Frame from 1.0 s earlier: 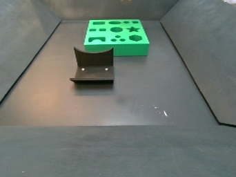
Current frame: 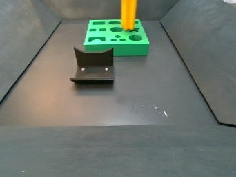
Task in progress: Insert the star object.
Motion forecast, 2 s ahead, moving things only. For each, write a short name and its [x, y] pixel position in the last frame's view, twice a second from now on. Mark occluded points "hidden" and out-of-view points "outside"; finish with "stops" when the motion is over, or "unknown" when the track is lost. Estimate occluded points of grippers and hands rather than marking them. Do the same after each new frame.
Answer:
orange star peg: [129, 14] [132, 14] [133, 14] [133, 15] [136, 16]

